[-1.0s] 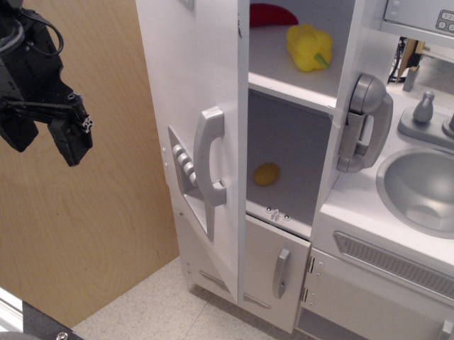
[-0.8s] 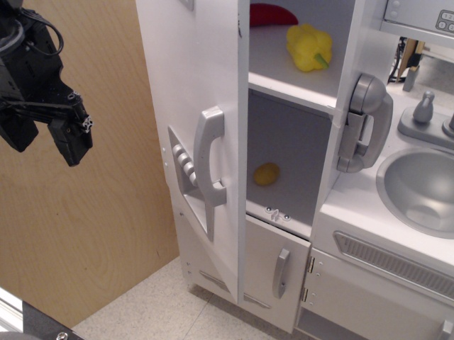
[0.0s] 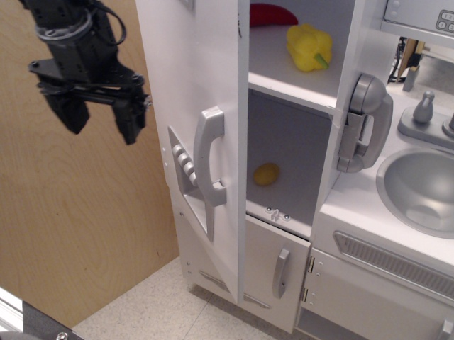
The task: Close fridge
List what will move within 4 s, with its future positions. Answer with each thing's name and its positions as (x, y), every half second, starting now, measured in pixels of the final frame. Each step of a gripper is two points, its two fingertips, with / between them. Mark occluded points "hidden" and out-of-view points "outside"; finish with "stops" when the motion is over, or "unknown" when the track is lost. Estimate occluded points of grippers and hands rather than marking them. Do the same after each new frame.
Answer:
white upper fridge door: (201, 125) (201, 125) (206, 124) (224, 117) (236, 112) (243, 107) (248, 103) stops
black robot gripper: (77, 133)/(129, 144) (124, 107)/(175, 118) (150, 85)/(200, 97) (174, 70)/(225, 80) (191, 54)/(243, 59) (202, 44)/(255, 46) (211, 35)/(263, 35) (199, 47)/(251, 49) (152, 75)/(206, 81)

